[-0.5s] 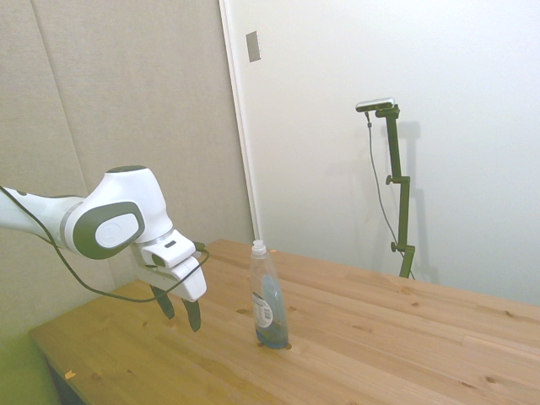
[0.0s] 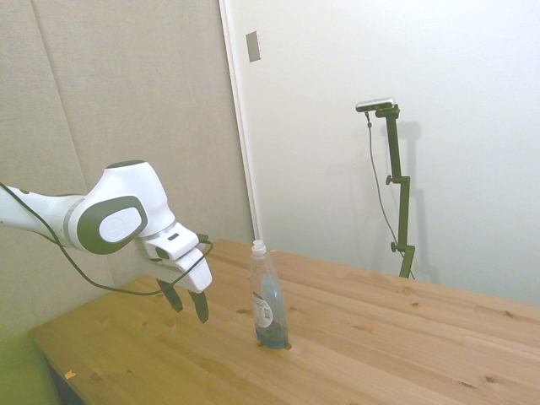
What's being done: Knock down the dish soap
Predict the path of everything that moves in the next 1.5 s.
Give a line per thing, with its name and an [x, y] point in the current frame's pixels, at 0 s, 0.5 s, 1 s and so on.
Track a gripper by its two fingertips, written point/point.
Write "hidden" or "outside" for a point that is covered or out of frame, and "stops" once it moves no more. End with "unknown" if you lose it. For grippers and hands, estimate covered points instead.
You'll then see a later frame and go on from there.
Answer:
clear dish soap bottle: [268, 302] [268, 302] [268, 302] [290, 295]
gripper: [202, 316]/[179, 306] [227, 298]/[212, 291] [252, 292]/[247, 290] [273, 278]/[273, 278]

